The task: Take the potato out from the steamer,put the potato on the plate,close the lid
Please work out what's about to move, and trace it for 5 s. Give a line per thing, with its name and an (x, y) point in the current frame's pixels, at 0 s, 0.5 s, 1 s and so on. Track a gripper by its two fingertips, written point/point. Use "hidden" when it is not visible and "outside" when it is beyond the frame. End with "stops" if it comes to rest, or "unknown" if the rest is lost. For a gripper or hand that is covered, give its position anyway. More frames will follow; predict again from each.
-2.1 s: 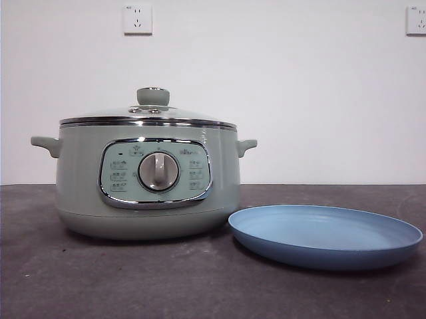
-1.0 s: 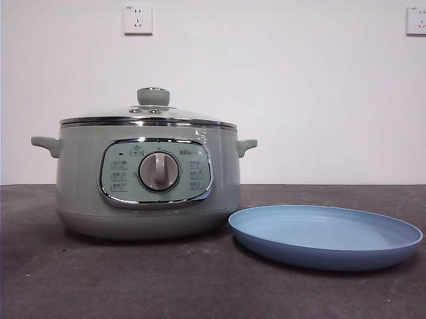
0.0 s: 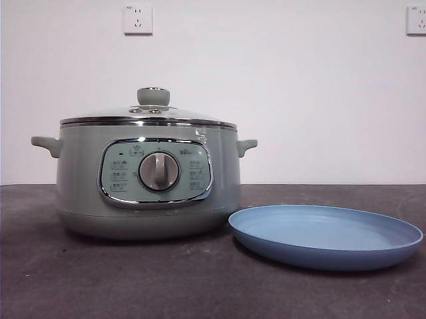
glass lid with knob: (148, 112) (148, 112) (148, 112) (148, 112) (148, 112) (136, 96) (83, 29) hidden hidden hidden hidden
left gripper: outside (26, 8)/(59, 0) (97, 52)/(136, 30) (132, 92)/(175, 78) (143, 104)/(179, 99) (133, 84)/(158, 83) (75, 10)/(99, 5) outside outside outside outside
right gripper: outside outside outside outside outside outside (320, 0)/(342, 29) (182, 18)/(226, 66) (120, 97)/(182, 118) (125, 143)/(181, 148) (132, 158)/(179, 160)

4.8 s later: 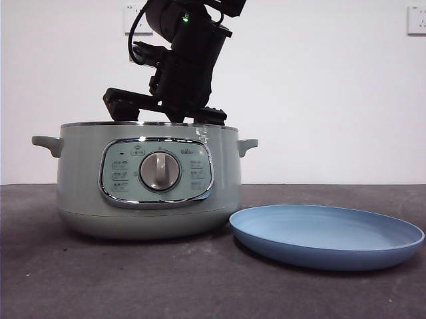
glass lid with knob: hidden hidden hidden hidden hidden hidden hidden (78, 14) (129, 65) (149, 106) (149, 110)
orange-brown potato: hidden hidden (205, 31) (282, 47) (321, 154) (319, 221) (314, 220) (309, 219) stops
left gripper: outside outside outside outside outside outside outside outside (124, 44)/(153, 43) (144, 95)/(171, 94) (145, 99)/(172, 97)
right gripper: (126, 158)/(182, 161) (143, 155)/(175, 157) (186, 20)/(228, 25) (261, 34)/(310, 32) (300, 143)/(349, 140) (299, 208)/(346, 206) (292, 201)/(349, 204) (292, 157)/(355, 168) (316, 62)/(378, 88) outside outside

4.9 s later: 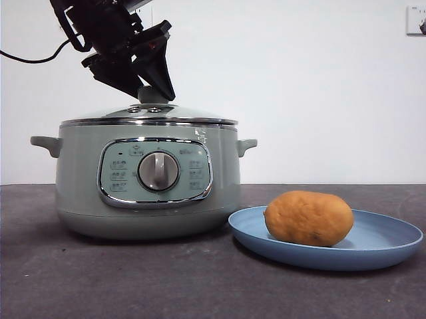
left gripper: (146, 101)/(172, 100) (135, 83)/(173, 75) outside outside outside outside outside outside outside outside outside

